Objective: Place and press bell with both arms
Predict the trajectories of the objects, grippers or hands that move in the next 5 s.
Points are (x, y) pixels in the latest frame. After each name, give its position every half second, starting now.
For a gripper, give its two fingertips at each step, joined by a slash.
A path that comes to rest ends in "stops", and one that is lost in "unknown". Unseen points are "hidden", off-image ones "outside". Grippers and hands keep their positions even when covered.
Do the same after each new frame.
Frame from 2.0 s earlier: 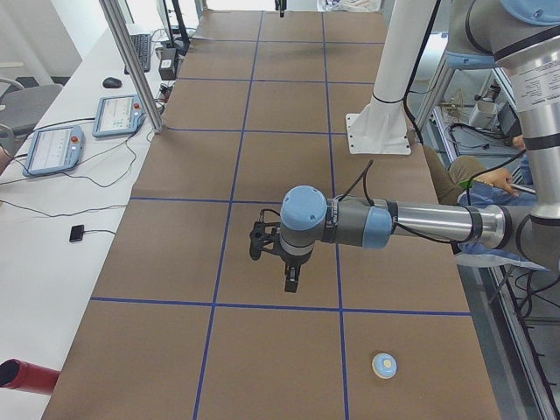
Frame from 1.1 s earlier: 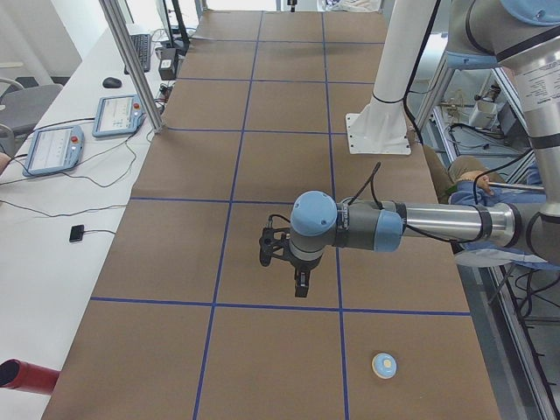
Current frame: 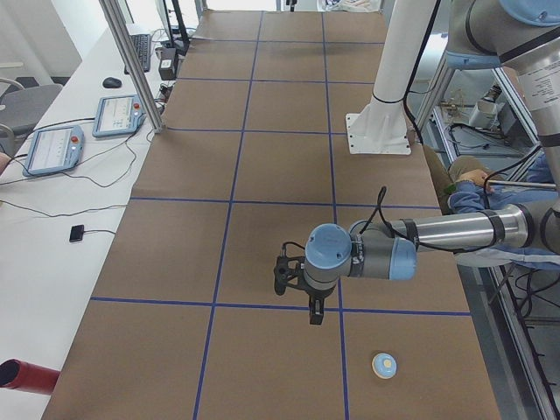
robot's left gripper: (314, 318)/(315, 285) (349, 355)/(344, 321) (382, 373)/(372, 339) (389, 375)/(378, 341) (386, 374)/(376, 341) (389, 378)/(378, 345) stops

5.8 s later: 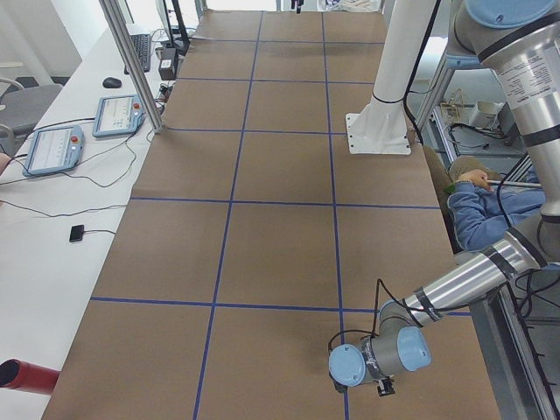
small blue bell: hidden hidden hidden hidden hidden (327, 269) (305, 216) (282, 163) (270, 130) stops
robot's left gripper: (390, 381)/(380, 350) (389, 377)/(381, 353) (388, 374)/(380, 351) (381, 363)/(374, 341) (361, 328)/(354, 307) (311, 280)/(307, 260) (267, 214)/(266, 198) (261, 152)/(261, 140) (270, 134)/(270, 123) (274, 135)/(274, 126) (275, 134)/(274, 125)

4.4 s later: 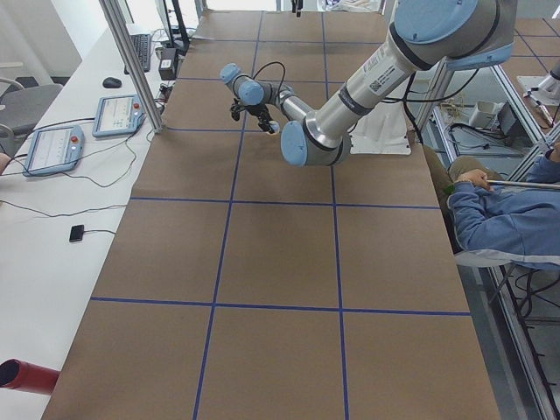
robot's left gripper: (273, 134)/(272, 124) (275, 135)/(274, 126) (275, 133)/(273, 124) (274, 133)/(273, 122) (271, 129)/(269, 115) (269, 133)/(268, 117) (263, 164)/(264, 144) (251, 202)/(257, 180) (251, 214)/(257, 192) stops
robot's right gripper: (300, 13)/(296, 9) (300, 13)/(296, 9) (300, 13)/(296, 9) (299, 13)/(294, 9) (292, 12)/(288, 8) (274, 19)/(274, 15) (263, 53)/(266, 47) (268, 88)/(269, 86) (261, 110)/(261, 110) (271, 119)/(271, 119) (273, 122)/(273, 122)

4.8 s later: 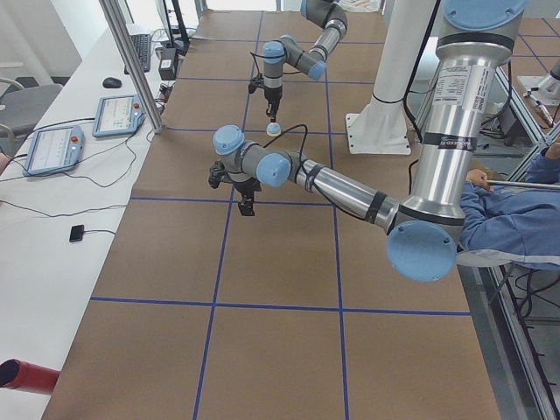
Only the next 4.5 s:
robot's left gripper: (252, 215)/(259, 192) (253, 215)/(260, 192) (253, 215)/(260, 193) (252, 214)/(259, 192) (247, 220)/(255, 197) (244, 254)/(255, 229) (252, 281)/(264, 253) stops
robot's right gripper: (273, 121)/(273, 121) (273, 122)/(273, 122) (273, 115)/(273, 115) (273, 85)/(273, 85) (271, 48)/(271, 48) (274, 22)/(274, 16) (284, 8)/(282, 2) (288, 4)/outside stops

